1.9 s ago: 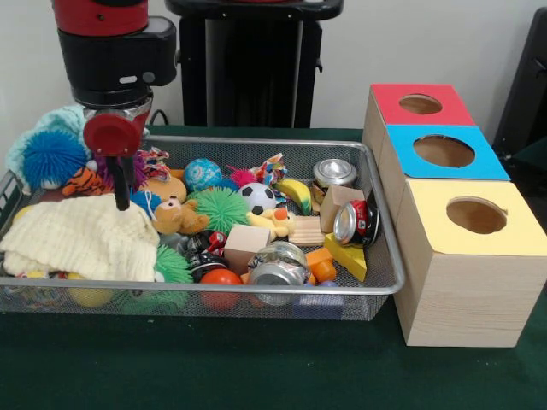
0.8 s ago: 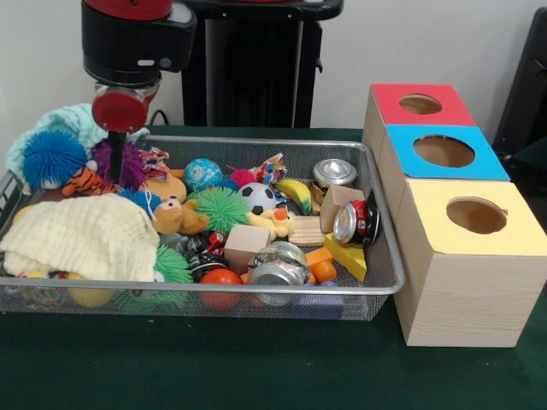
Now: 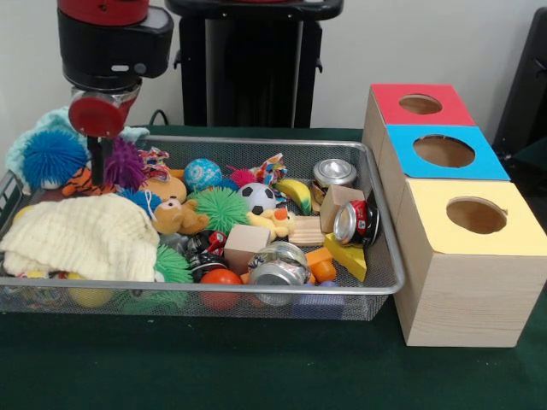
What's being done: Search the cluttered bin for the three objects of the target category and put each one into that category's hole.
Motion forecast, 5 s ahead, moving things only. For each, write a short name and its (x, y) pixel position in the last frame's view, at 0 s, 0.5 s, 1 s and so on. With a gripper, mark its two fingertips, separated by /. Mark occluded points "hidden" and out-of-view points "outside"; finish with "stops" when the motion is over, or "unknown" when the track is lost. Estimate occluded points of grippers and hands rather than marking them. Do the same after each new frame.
gripper: (96, 173)/(101, 152) (95, 188)/(104, 167) (83, 193)/(97, 173) (87, 179)/(102, 159) (104, 173)/(120, 154) (104, 176)/(121, 156) (53, 189)/(74, 170) (47, 204)/(67, 185) (77, 226)/(96, 206) (93, 227)/(111, 207) (89, 223)/(108, 203)

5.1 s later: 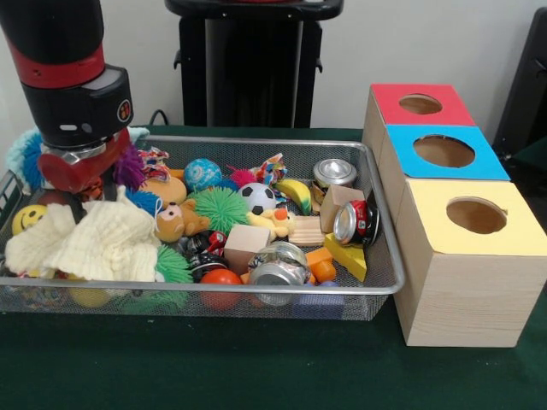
cream knitted cloth: (87, 238) (88, 238) (88, 238) (88, 238) (87, 238) (87, 237) (87, 237) (89, 224) (151, 182) (198, 127) (162, 117)
brown teddy bear: (180, 221) (180, 221) (180, 221) (180, 221) (180, 221) (180, 221) (180, 221) (180, 221) (180, 212) (169, 228) (169, 228)
gripper: (88, 223)/(107, 203) (91, 223)/(109, 203) (91, 223)/(109, 203) (93, 223)/(110, 203) (88, 220)/(106, 200) (92, 209)/(94, 207) (92, 207)/(92, 207) (92, 192)/(92, 192) (157, 114)/(157, 114) (177, 66)/(177, 66) (129, 60)/(129, 60)

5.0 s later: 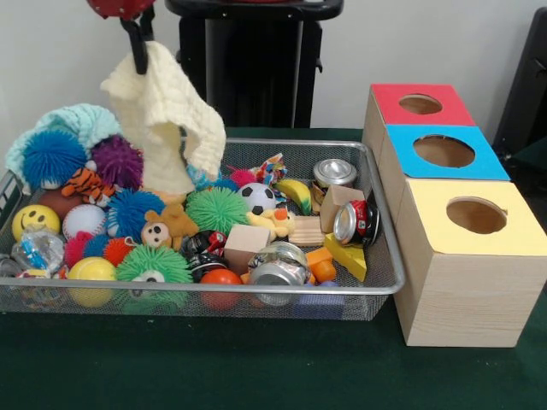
cream knitted cloth: (162, 117) (120, 118) (134, 116) (147, 119) (122, 123) (102, 131) (97, 146) stops
gripper: (138, 60)/(138, 60) (97, 58)/(97, 58) (123, 59)/(123, 59) (135, 66)/(135, 66) (88, 69)/(88, 69) (59, 88)/(62, 85) (38, 109)/(59, 96) (68, 106)/(86, 92) (114, 79)/(128, 61) (65, 63)/(81, 46) (1, 68)/(15, 51)

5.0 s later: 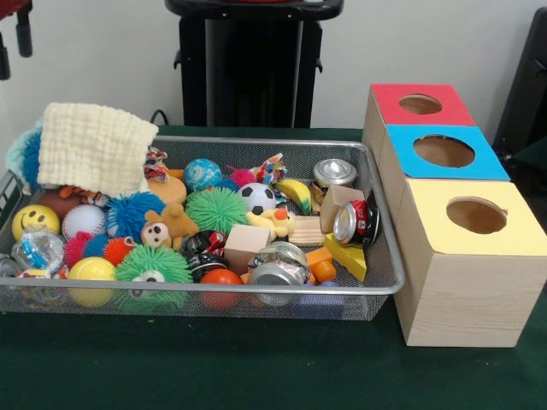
gripper: outside/(10, 59) outside outside (11, 138)/(5, 123) (17, 146)/(10, 132) (29, 150)/(19, 138) (41, 153)/(27, 141) (44, 147)/(25, 134) (29, 147)/(8, 134) (8, 171)/outside (6, 196)/outside

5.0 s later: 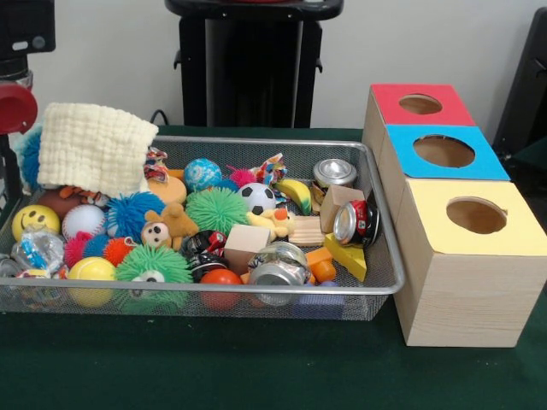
gripper: (6, 198)/outside (11, 208)/outside (20, 212)/(6, 197) (39, 217)/(24, 202) (56, 226)/(39, 212) (47, 251)/(31, 236) (24, 263)/(11, 247) (27, 251)/(13, 235) (70, 217)/(51, 202) (75, 216)/(56, 201) (51, 212)/(35, 196)

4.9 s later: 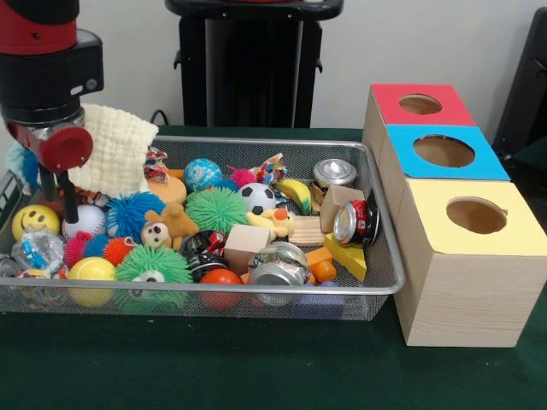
gripper: (64, 215)/(46, 199) (38, 207)/(23, 191) (33, 205)/(19, 187) (44, 215)/(31, 197) (33, 228)/(21, 209) (14, 232)/(5, 213) (3, 229)/outside outside outside outside (35, 218)/(15, 206)

